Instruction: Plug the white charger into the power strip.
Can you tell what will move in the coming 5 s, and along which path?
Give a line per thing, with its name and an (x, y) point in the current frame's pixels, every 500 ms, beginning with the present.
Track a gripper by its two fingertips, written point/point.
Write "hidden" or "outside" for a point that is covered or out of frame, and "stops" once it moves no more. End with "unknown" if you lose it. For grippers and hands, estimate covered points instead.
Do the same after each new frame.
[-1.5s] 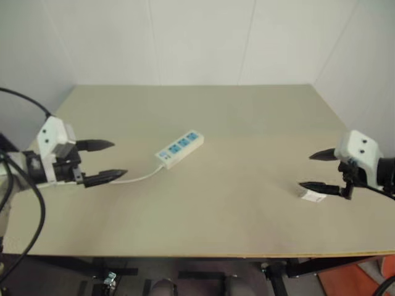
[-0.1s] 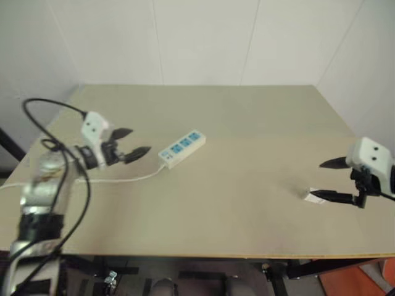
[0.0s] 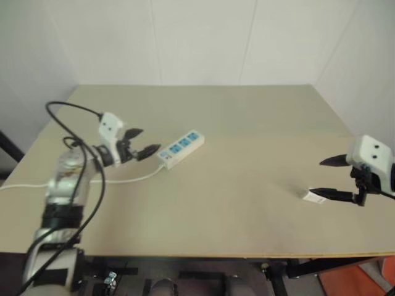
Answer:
white power strip with blue sockets: (181, 149) (187, 152) (193, 156) (204, 168) (215, 183) (218, 185) (218, 185) (218, 185) stops
white charger: (315, 195) (316, 196) (317, 196) (317, 197) (319, 197) (320, 198) (319, 198) (317, 196) (309, 194) (307, 200) (304, 205)
left gripper: (144, 130)/(161, 145) (157, 141)/(173, 155) (170, 151)/(184, 166) (185, 164)/(196, 181) (195, 174)/(202, 195) (198, 176)/(205, 198) (199, 176)/(205, 198) (198, 176)/(205, 198) (197, 177)/(204, 198) stops
right gripper: (319, 163)/(309, 190) (319, 162)/(309, 189) (320, 161)/(308, 188) (320, 160)/(309, 187) (324, 160)/(315, 186) (325, 175)/(318, 198) (318, 185)/(314, 206) (314, 187)/(311, 204) (307, 188)/(305, 199) (302, 196)/(307, 203) (296, 203)/(310, 207)

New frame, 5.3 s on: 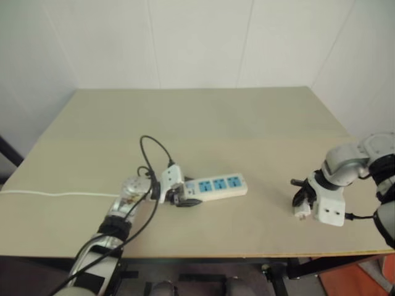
white charger: (302, 207) (301, 206) (299, 204) (299, 203) (301, 204) (302, 204) (302, 204) (301, 204) (298, 203) (294, 196) (280, 157)
right gripper: (293, 206)/(310, 208) (291, 202)/(314, 207) (289, 198)/(318, 205) (288, 187)/(323, 196) (307, 171)/(308, 178) (322, 166)/(295, 169) (318, 195)/(289, 187) (310, 202)/(283, 194) (305, 203)/(285, 199) (299, 196)/(284, 195) (279, 154)/(270, 156)

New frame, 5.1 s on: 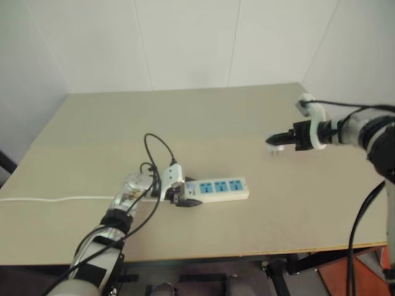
white power strip with blue sockets: (217, 190) (212, 189) (209, 189) (207, 190) (207, 192) (208, 194) (209, 194) (209, 194) (209, 194) (209, 194) (211, 197)
white charger: (275, 142) (225, 147) (209, 168) (198, 177) (193, 176) (199, 175) (197, 181) (199, 176) (199, 179) (198, 181) (200, 184)
left gripper: (197, 180)/(203, 203) (194, 178)/(199, 200) (190, 179)/(195, 200) (188, 180)/(194, 202) (188, 182)/(194, 204) (189, 183)/(195, 205) (190, 184)/(195, 206) stops
right gripper: (272, 138)/(265, 141) (222, 141)/(217, 147) (206, 161)/(201, 171) (195, 169)/(191, 181) (190, 168)/(186, 180) (196, 168)/(192, 179) (194, 173)/(189, 184) (196, 169)/(191, 180) (196, 172)/(191, 183) (195, 174)/(191, 184) (197, 176)/(193, 188)

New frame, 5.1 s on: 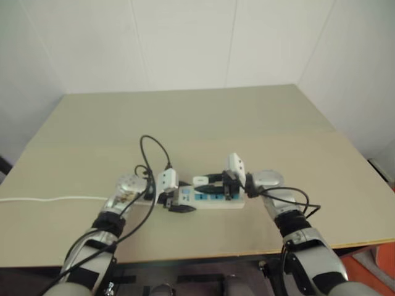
white power strip with blue sockets: (211, 197) (210, 198) (209, 200) (208, 202) (208, 201) (210, 200) (213, 198) (210, 192) (201, 177) (194, 165) (206, 193)
white charger: (201, 184) (199, 186) (199, 188) (198, 190) (198, 190) (200, 188) (202, 187) (200, 181) (191, 168) (185, 157) (194, 181)
left gripper: (192, 186)/(197, 208) (191, 186)/(196, 209) (190, 188)/(195, 212) (189, 189)/(194, 213) (189, 189)/(194, 213) (191, 188)/(196, 212) (193, 187)/(198, 210) (191, 183)/(197, 204) (184, 173)/(193, 191) (177, 163)/(189, 179) (186, 183)/(192, 205)
right gripper: (197, 177)/(193, 189) (196, 178)/(192, 189) (196, 181)/(192, 192) (196, 183)/(191, 195) (200, 181)/(195, 193) (223, 173)/(218, 190) (247, 165)/(241, 186) (267, 147)/(252, 165) (264, 147)/(246, 159) stops

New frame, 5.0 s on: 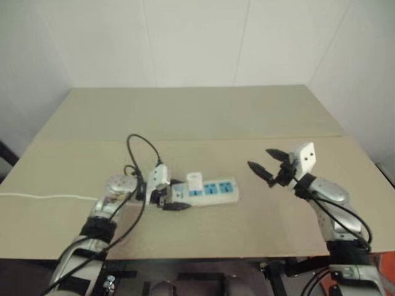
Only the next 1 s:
white charger: (194, 181) (199, 188) (198, 188)
left gripper: (186, 183)/(192, 205) (191, 185)/(193, 211) (136, 170)/(135, 200)
right gripper: (265, 150)/(248, 162) (264, 151)/(246, 163) (277, 172)/(265, 191)

